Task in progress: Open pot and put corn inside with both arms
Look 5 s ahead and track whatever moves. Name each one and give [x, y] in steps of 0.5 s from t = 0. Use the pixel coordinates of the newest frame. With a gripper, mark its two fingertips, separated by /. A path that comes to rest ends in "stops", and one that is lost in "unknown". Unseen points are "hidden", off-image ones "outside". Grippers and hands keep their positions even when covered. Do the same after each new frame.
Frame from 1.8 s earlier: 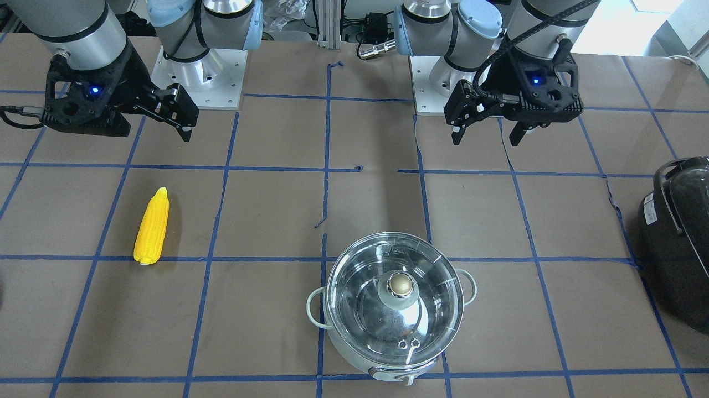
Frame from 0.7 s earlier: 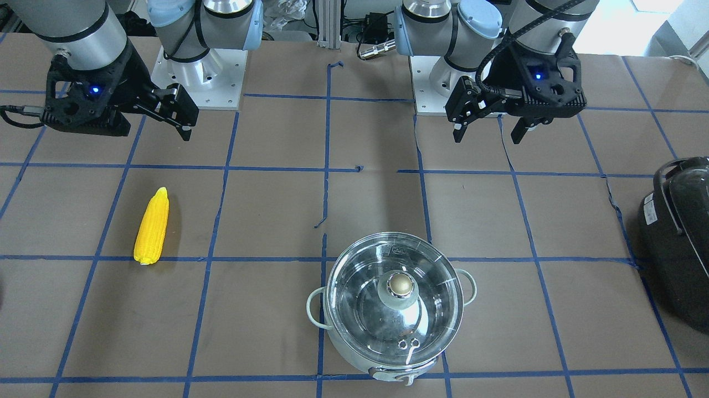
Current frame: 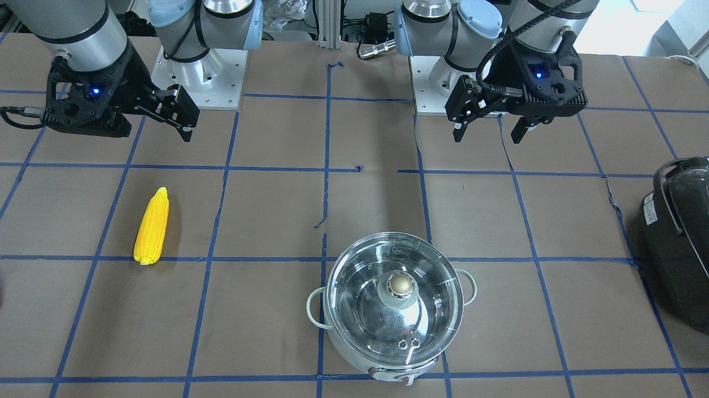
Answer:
robot's left gripper: [510, 141]/[457, 140] [510, 141]/[457, 140] [511, 141]/[457, 140] [511, 141]/[458, 140] [511, 141]/[458, 140] [512, 148]/[459, 147] [510, 194]/[456, 194] [462, 258]/[411, 262] [431, 286]/[380, 290] [426, 288]/[380, 291] [413, 289]/[387, 291]
robot's right gripper: [187, 137]/[132, 133] [187, 138]/[131, 133] [186, 137]/[131, 133] [185, 137]/[129, 133] [182, 138]/[126, 133] [177, 148]/[121, 143] [157, 173]/[104, 167] [149, 206]/[102, 203] [167, 225]/[124, 225] [173, 230]/[132, 231] [170, 231]/[129, 231]

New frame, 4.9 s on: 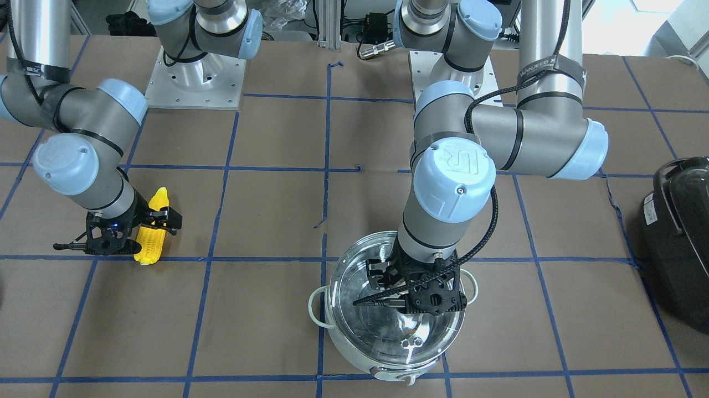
yellow corn cob: [152, 227] [144, 230] [136, 233] [141, 238] [197, 250] [295, 262] [342, 278] [388, 294] [396, 303] stops
glass pot lid: [397, 296] [438, 286] [479, 275] [517, 264] [539, 253] [546, 257] [543, 259] [540, 260] [535, 261] stops
robot's left gripper: [413, 290]/[387, 291] [421, 286]/[393, 287] [486, 276]/[457, 276] [541, 255]/[514, 255] [559, 248]/[534, 247] [566, 253]/[542, 252] [564, 255]/[541, 253] [556, 256]/[534, 254] [552, 254]/[531, 254] [560, 255]/[525, 253] [574, 236]/[531, 234]
robot's right gripper: [173, 231]/[131, 232] [170, 233]/[132, 233] [162, 236]/[142, 236] [139, 247]/[117, 246] [205, 257]/[182, 255] [321, 267]/[300, 268] [379, 279]/[360, 283] [407, 289]/[385, 297] [416, 278]/[371, 297] [368, 259]/[315, 274] [279, 221]/[220, 227]

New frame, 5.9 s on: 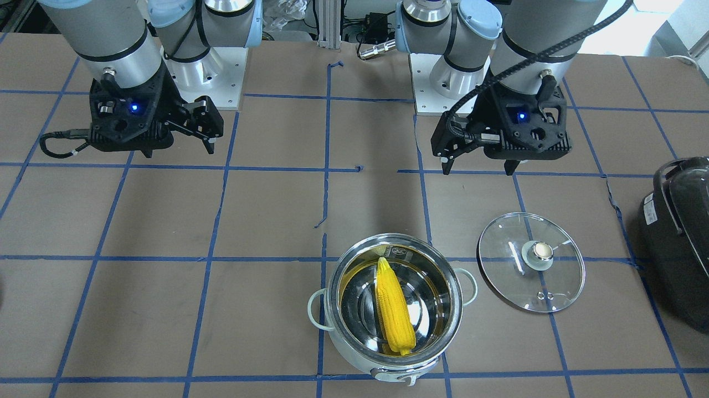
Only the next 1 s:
robot's left gripper: [504, 173]/[447, 172] [496, 155]/[439, 155] [495, 155]/[439, 154]
robot's right gripper: [211, 150]/[155, 154] [196, 130]/[140, 131] [196, 128]/[139, 129]

